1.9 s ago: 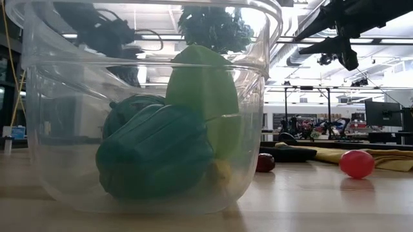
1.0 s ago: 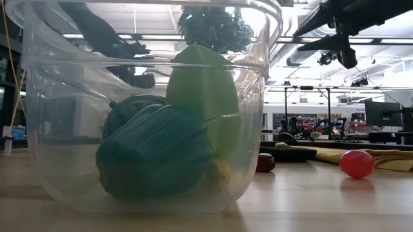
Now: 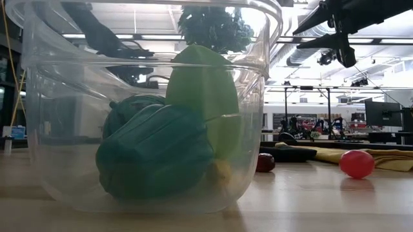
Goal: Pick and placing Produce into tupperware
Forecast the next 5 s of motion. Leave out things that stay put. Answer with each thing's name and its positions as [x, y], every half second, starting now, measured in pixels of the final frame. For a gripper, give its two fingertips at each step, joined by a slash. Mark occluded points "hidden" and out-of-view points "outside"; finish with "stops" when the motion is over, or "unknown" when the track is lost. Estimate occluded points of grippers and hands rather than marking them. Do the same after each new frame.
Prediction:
robot's left gripper: [150, 119]/[151, 119] [143, 118]/[146, 119] [140, 107]/[147, 106] [134, 119]/[143, 118] [142, 119]/[150, 118] [139, 126]/[147, 126] [143, 128]/[152, 127] [146, 128]/[154, 127] [145, 128]/[154, 127] [143, 132]/[151, 131] [145, 132]/[154, 131]

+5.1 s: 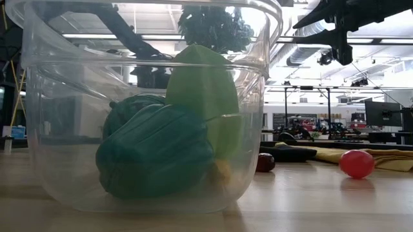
robot's left gripper: [145, 132]/[154, 131] [146, 133]/[154, 132] [145, 134]/[153, 133] [144, 134]/[153, 133] [146, 134]/[151, 133] [146, 134]/[151, 133] [141, 133]/[145, 133] [146, 116]/[149, 115] [128, 108]/[132, 107] [124, 105]/[128, 105] [124, 104]/[127, 103]

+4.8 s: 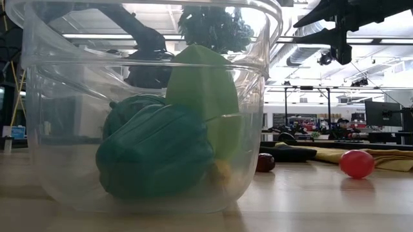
dark cherry with stem: hidden hidden [149, 81] [146, 47] [128, 44] [102, 41] [85, 37] [96, 38] [123, 34] [145, 19] [160, 10]
robot's left gripper: [123, 104]/[126, 104] [143, 93]/[146, 92] [150, 74]/[153, 73] [148, 50]/[150, 47] [129, 41]/[131, 37] [100, 39]/[101, 34] [83, 27]/[82, 21] [103, 25]/[101, 16] [124, 19]/[120, 6] outside outside

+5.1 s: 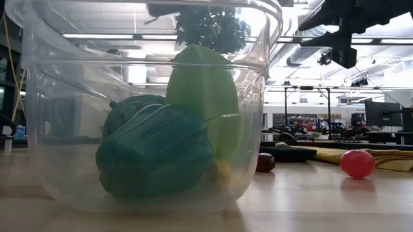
dark cherry with stem: [163, 9] [176, 15] [177, 40] [171, 73] [172, 82] hidden hidden hidden hidden hidden hidden
robot's left gripper: outside outside [183, 33]/[180, 20] [175, 55]/[172, 46] [176, 57]/[171, 43] [152, 57]/[144, 43] [157, 20]/[155, 17] outside [94, 10]/[94, 9] [19, 32]/[19, 32] outside

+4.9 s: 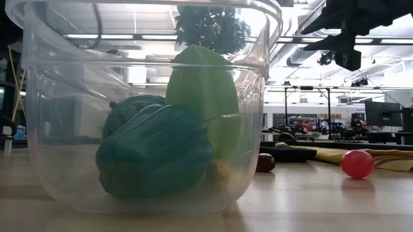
robot's left gripper: outside outside outside [64, 28]/[64, 28] [92, 1]/[92, 1] [43, 0]/[43, 0] outside outside outside outside outside
robot's right gripper: [301, 35]/[303, 48] [302, 36]/[304, 49] [302, 37]/[304, 50] [302, 37]/[304, 50] [302, 37]/[304, 50] [302, 37]/[304, 51] [301, 39]/[304, 52] [300, 40]/[303, 53] [298, 42]/[302, 54] [299, 42]/[303, 55] [301, 45]/[304, 57]

